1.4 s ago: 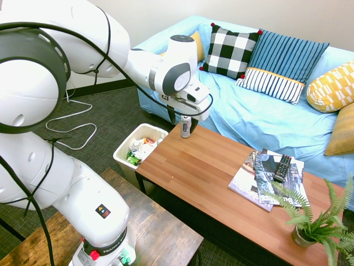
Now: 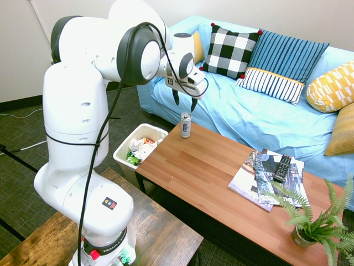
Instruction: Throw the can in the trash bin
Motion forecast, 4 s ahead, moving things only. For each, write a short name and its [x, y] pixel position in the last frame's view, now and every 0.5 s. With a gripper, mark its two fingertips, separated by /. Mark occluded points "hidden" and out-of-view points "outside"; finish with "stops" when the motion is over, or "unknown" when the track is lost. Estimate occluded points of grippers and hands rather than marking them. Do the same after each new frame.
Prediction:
silver drink can: [186, 125] [186, 125] [186, 125] [186, 125] [186, 125] [174, 121] [149, 113] [139, 119] [140, 120]
gripper: [192, 110]/[179, 104] [190, 117]/[178, 111] [190, 122]/[179, 116] [189, 125]/[179, 119] [189, 126]/[179, 120] [185, 118]/[179, 115] [153, 110]/[148, 109] [140, 118]/[134, 118] [141, 119]/[135, 118]

